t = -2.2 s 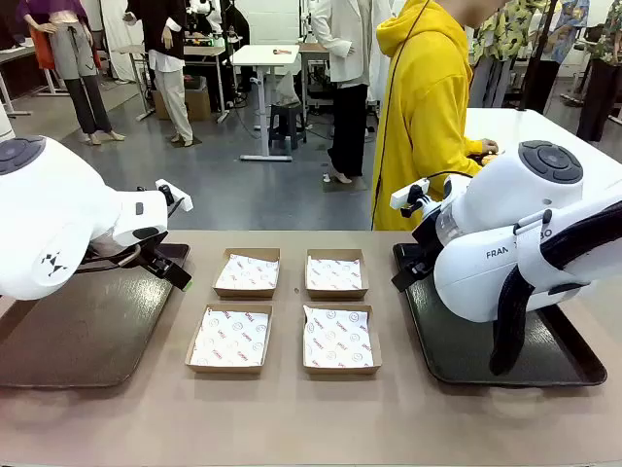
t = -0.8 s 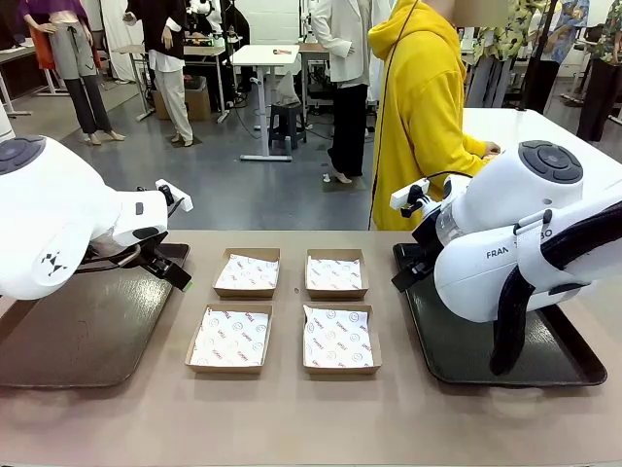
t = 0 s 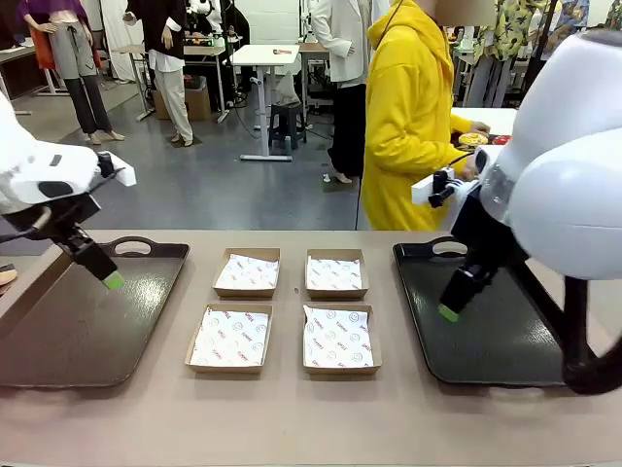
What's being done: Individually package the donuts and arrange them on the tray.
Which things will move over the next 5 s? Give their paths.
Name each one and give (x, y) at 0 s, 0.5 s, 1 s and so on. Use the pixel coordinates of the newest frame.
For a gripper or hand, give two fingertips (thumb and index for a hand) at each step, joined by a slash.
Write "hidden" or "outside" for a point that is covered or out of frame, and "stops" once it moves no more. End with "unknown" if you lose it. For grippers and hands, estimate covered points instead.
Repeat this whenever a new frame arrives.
small black serving tray: (485, 151) (469, 157) (415, 160) (361, 163) (316, 168) (309, 179) (303, 183) (294, 190) (297, 189) (305, 182) (312, 180)
chocolate donut with white drizzle and sprinkles: hidden (479, 161) (414, 163) (348, 164) (293, 168) (282, 178) (275, 185) (267, 193) (270, 193) (279, 184) (287, 182)
red glazed donut: (506, 143) hidden hidden hidden (339, 171) (333, 183) (330, 187) (323, 194) (326, 193) (333, 186) (340, 184)
yellow glazed donut: (472, 141) (466, 144) (420, 147) (375, 150) (339, 154) (335, 163) (329, 167) (319, 172) (322, 173) (329, 167) (335, 165)
chocolate donut with orange sprinkles: (462, 149) (446, 152) (394, 151) (341, 150) (298, 152) (291, 160) (282, 164) (270, 171) (273, 172) (281, 165) (289, 164)
hand on the left: (477, 167)/(475, 176) (443, 167)/(434, 175) (379, 165)/(371, 170) (315, 162)/(307, 165) (262, 162)/(254, 162) (250, 170)/(243, 170) (237, 174)/(231, 176) (226, 184)/(219, 186) (230, 185)/(223, 186) (239, 176)/(232, 178) (250, 174)/(242, 176)
hand on the right: (482, 134)/(490, 131) (490, 142)/(500, 138) (448, 151)/(457, 148) (407, 159)/(414, 158) (373, 170)/(380, 170) (372, 179)/(380, 180) (369, 180)/(377, 182) (361, 184)/(369, 185) (363, 185)/(372, 186) (369, 180)/(377, 182) (373, 180)/(382, 182)
robot's left gripper: (117, 285)/(89, 259) (108, 283)/(80, 256) (124, 268)/(104, 262) (82, 233)/(83, 268) (14, 232)/(18, 275) outside outside outside outside outside (2, 235)/outside
robot's right gripper: (480, 282)/(446, 314) (496, 285)/(462, 318) (479, 263)/(450, 272) (509, 248)/(517, 218) (575, 305)/(599, 272) (593, 314)/(614, 282) stops

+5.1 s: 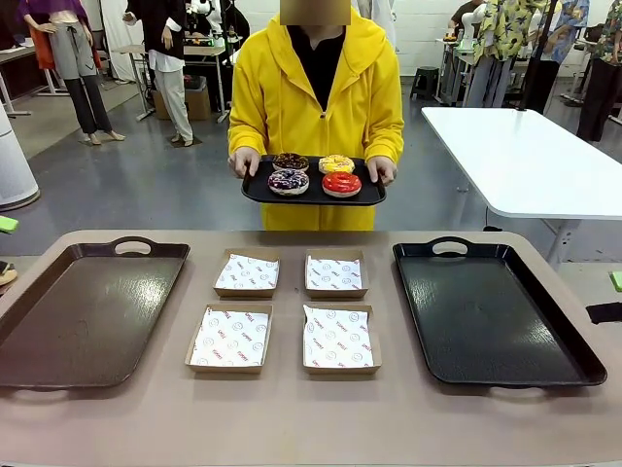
paper-lined cardboard box: (229, 339) (229, 339) (229, 339) (229, 339) (229, 339) (229, 339) (229, 339) (229, 339) (229, 340) (232, 331) (237, 269)
red glazed donut: (341, 184) (346, 179) (349, 178) (349, 179) (348, 179) (348, 179) (347, 178) (347, 177) (346, 176) stops
robot's left gripper: (14, 232)/(6, 271) (104, 252)/(63, 271) (172, 295)/(122, 297) (211, 331)/(162, 330) (225, 339)/(177, 337) (223, 339)/(175, 337) (213, 342)/(187, 341) (213, 342)/(192, 342) (202, 344)/(201, 344) (199, 343)/(198, 343) (208, 260)/(208, 260)

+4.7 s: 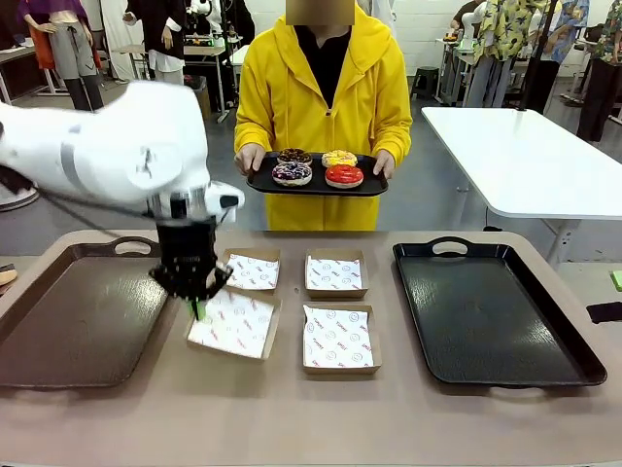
paper-lined cardboard box: (233, 324) (240, 233) (235, 216) (238, 217) (239, 218) (239, 219) (238, 222) (238, 222) (204, 212) (146, 232) (111, 260)
small black serving tray: (317, 173) (319, 168) (319, 168) (319, 169) (320, 170) (320, 171) (320, 172) (318, 175) (307, 178) (301, 179) (308, 177)
chocolate donut with white drizzle and sprinkles: (292, 173) (294, 168) (294, 168) (295, 164) (284, 169) (259, 188) (246, 213) (246, 219) (214, 211) (160, 232) (126, 261)
red glazed donut: (344, 176) (346, 169) (346, 171) (347, 172) (347, 173) (347, 173) (347, 174) (345, 176) (335, 179) (328, 180) (335, 178)
yellow glazed donut: (339, 159) (340, 155) (341, 155) (342, 155) (341, 156) (340, 157) (339, 157) (337, 160) (328, 164) (322, 165) (329, 163)
chocolate donut with orange sprinkles: (294, 158) (295, 153) (296, 153) (297, 153) (297, 155) (296, 157) (296, 158) (292, 160) (283, 163) (276, 165) (283, 163)
hand on the left: (255, 169)/(247, 172) (258, 163)/(249, 167) (271, 136)/(254, 153) (277, 153)/(280, 161) (267, 169)/(283, 172) (237, 183)/(254, 187) (222, 202)/(237, 205) (237, 175)/(242, 186) (238, 173)/(235, 181) (234, 175)/(228, 181) (241, 173)/(236, 180)
hand on the right: (376, 173)/(386, 177) (377, 169)/(387, 174) (377, 170)/(387, 175) (378, 171)/(387, 175) (378, 172)/(388, 175) (377, 172)/(388, 176) (377, 172)/(387, 176) (375, 175)/(384, 178) (365, 178)/(375, 181) (359, 180)/(369, 182) (366, 178)/(377, 180)
robot's left gripper: (201, 322)/(200, 322) (208, 229)/(208, 229) (205, 209)/(204, 209) (208, 211)/(207, 211) (207, 211)/(207, 211) (207, 211)/(207, 211) (207, 211)/(207, 211) (207, 211)/(207, 211) (183, 202)/(183, 202) (109, 218)/(109, 218) (64, 266)/(63, 266)
robot's right gripper: (593, 317)/(614, 284) (593, 317)/(614, 284) (592, 317)/(614, 284) (592, 317)/(614, 284) (592, 317)/(614, 284) (592, 317)/(614, 284) (592, 317)/(614, 284) (592, 317)/(614, 284) (586, 299)/(596, 268) (523, 270)/(498, 249) (462, 285)/(423, 274)

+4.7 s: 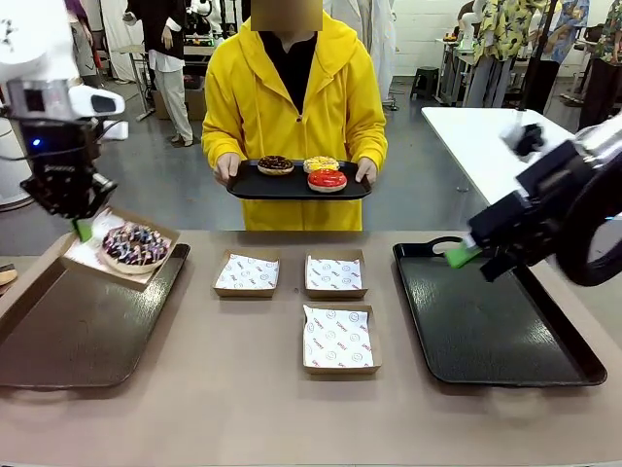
paper-lined cardboard box: (120, 248) (105, 268) (96, 279) (97, 276) (92, 282) (81, 304) (85, 310) (86, 310) (86, 310) (88, 312) (93, 318)
small black serving tray: (299, 179) (314, 175) (324, 173) stops
chocolate donut with white drizzle and sprinkles: (134, 248) (120, 270) (112, 283) (113, 279) (108, 285) (96, 306) (100, 311) (101, 311) (101, 311) (103, 313) (107, 317)
red glazed donut: (327, 180) (341, 176) (351, 175) stops
yellow glazed donut: (321, 165) (335, 162) (345, 160) stops
chocolate donut with orange sprinkles: (275, 165) (289, 162) (299, 159) stops
hand on the left: (232, 175)/(226, 181) (247, 171)/(242, 179) (258, 169)/(253, 176) stops
hand on the right: (358, 180)/(368, 182) (372, 176)/(382, 179) (381, 175)/(392, 178) (383, 175)/(394, 178) (384, 174)/(394, 177) (383, 174)/(394, 177) (383, 174)/(394, 177) outside (383, 174)/(394, 177) (383, 174)/(394, 177) outside
robot's left gripper: (85, 239)/(84, 239) (61, 273)/(61, 273) (61, 274)/(61, 274) (61, 274)/(61, 274) (60, 266)/(60, 266) (43, 304)/(43, 304) (48, 310)/(48, 310) (49, 310)/(48, 310) (49, 310)/(48, 310) (49, 312)/(49, 312) (58, 314)/(58, 314)
robot's right gripper: (485, 277)/(452, 263) (461, 284)/(422, 273) (459, 282)/(421, 272) (459, 281)/(421, 270) (451, 275)/(402, 275) (418, 291)/(366, 294) (404, 301)/(353, 308) (398, 319)/(347, 322) (396, 319)/(346, 322) (397, 334)/(347, 335) (391, 343)/(342, 341)

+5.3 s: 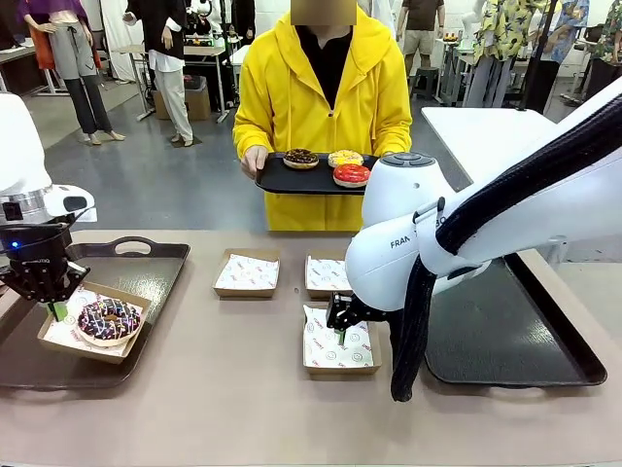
paper-lined cardboard box: (94, 322) (95, 329) (95, 335) stops
paper-lined cardboard box: (341, 339) (341, 339) (341, 339) (339, 339) (334, 339) (347, 308) (363, 245) (354, 209) (353, 200) stops
chocolate donut with white drizzle and sprinkles: (109, 322) (109, 327) (109, 333) stops
hand on the left: (259, 168)/(254, 176) (258, 169)/(253, 177) (258, 170)/(253, 178) (258, 170)/(253, 178) (258, 170)/(254, 178) (259, 169)/(254, 176) (258, 166)/(252, 174) (292, 157)/(305, 158) (323, 172)/(338, 170) (325, 180)/(341, 178) (320, 185)/(337, 184)
robot's left gripper: (60, 320)/(59, 320) (62, 326)/(62, 326) (83, 323)/(40, 320) (86, 321)/(35, 318) (85, 321)/(35, 318) (77, 293)/(35, 306) outside outside stops
robot's right gripper: (390, 345)/(341, 342) (392, 347)/(344, 343) (372, 350)/(358, 349) (369, 350)/(360, 349) (365, 349)/(364, 349) (381, 318)/(380, 318) (403, 246)/(402, 246) (390, 208)/(389, 207) (388, 199)/(387, 199) stops

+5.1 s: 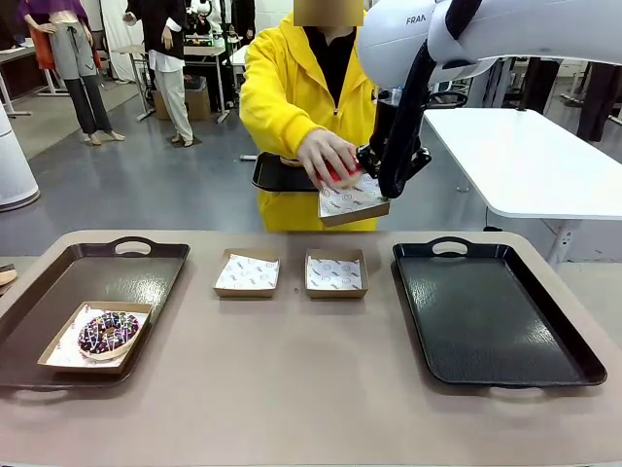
paper-lined cardboard box: (354, 197) (354, 198) (354, 199) (380, 211) (424, 231) (463, 270) (473, 279) stops
small black serving tray: (321, 172) (319, 175) (317, 177) (310, 179) (301, 180) (305, 179) (310, 178) (316, 176) (322, 174) stops
red glazed donut: (339, 173) (344, 184) (349, 194) (375, 209) (418, 231) (454, 274) (463, 283) stops
yellow glazed donut: hidden hidden (339, 163) (332, 166) (323, 167) (326, 167) (331, 165) (338, 163) (344, 162) stops
chocolate donut with orange sprinkles: (295, 158) (295, 161) (294, 164) (286, 166) (276, 166) (280, 165) (286, 163) (293, 162) (299, 160) stops
hand on the left: (319, 186)/(336, 185) (288, 172)/(296, 182) (258, 158)/(255, 180) (244, 166)/(238, 180) (235, 175)/(229, 181) (239, 174)/(233, 179) (245, 172)/(239, 177) (252, 170)/(246, 175) (259, 168)/(253, 174) stops
hand on the right: outside outside outside outside (360, 180)/(370, 183) (364, 179)/(374, 182) (370, 178)/(380, 181) (376, 177)/(386, 180) (383, 176)/(391, 179) stops
robot's left gripper: outside outside outside outside (54, 175)/(30, 211) (130, 178)/(93, 199) (177, 207)/(137, 216) (208, 220)/(166, 227) (226, 243)/(186, 249) (228, 261)/(189, 267) (228, 261)/(188, 266)
robot's right gripper: (387, 198)/(386, 198) (387, 198)/(386, 198) (387, 198)/(386, 198) (390, 197)/(389, 197) (464, 224)/(463, 224) (510, 279)/(508, 279) (518, 282)/(517, 282) stops

